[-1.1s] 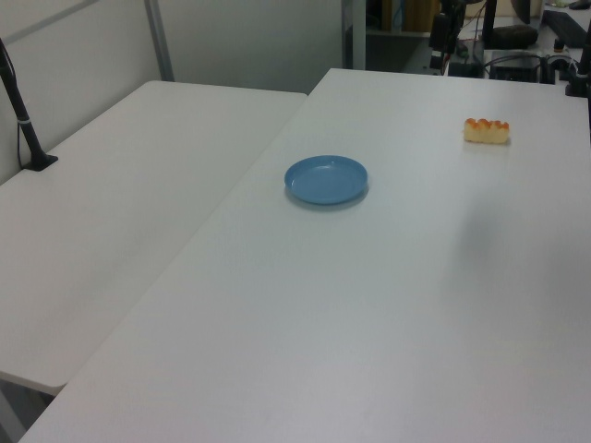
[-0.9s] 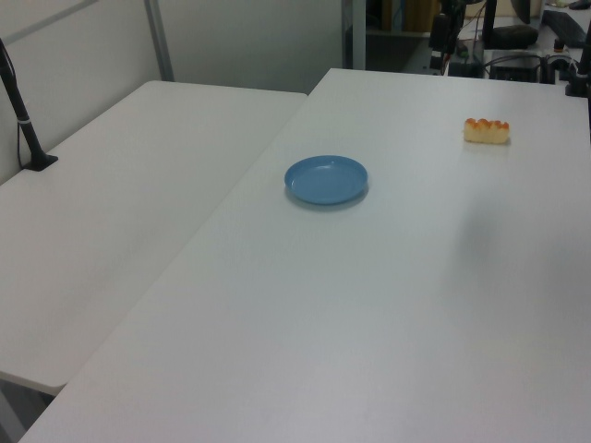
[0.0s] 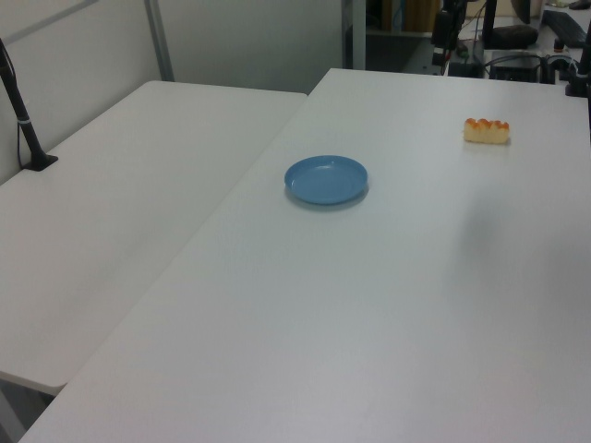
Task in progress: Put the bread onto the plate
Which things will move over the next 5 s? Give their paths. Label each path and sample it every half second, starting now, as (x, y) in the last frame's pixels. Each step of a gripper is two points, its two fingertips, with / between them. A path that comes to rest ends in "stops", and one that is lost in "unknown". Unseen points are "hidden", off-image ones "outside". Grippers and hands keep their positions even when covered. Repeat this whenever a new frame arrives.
golden bread loaf: (487, 131) (487, 131) (487, 131) (487, 131) (487, 131) (487, 131) (465, 116) (413, 94) (358, 117) (327, 157) (321, 172)
gripper: (449, 50)/(438, 65) (466, 39)/(461, 58) (489, 66)/(488, 84) (473, 100)/(470, 120) (487, 108)/(483, 127) (493, 121)/(488, 138) (481, 117)/(473, 128) (422, 95)/(410, 102) (361, 120)/(346, 126) (336, 162)/(323, 172) (337, 162)/(319, 180)

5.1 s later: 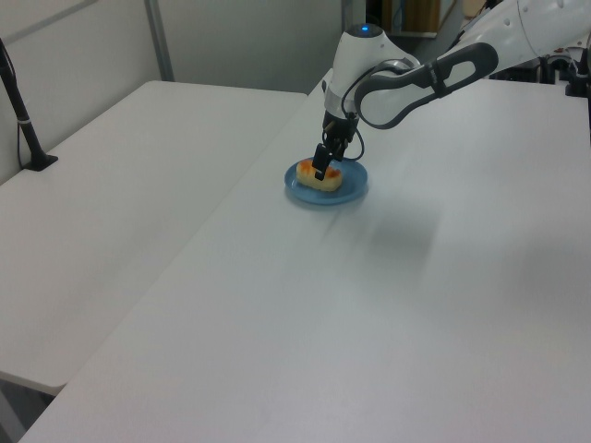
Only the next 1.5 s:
gripper: (337, 162)/(319, 180) (358, 114)/(337, 130) (444, 38)/(419, 51) (491, 22)/(467, 36)

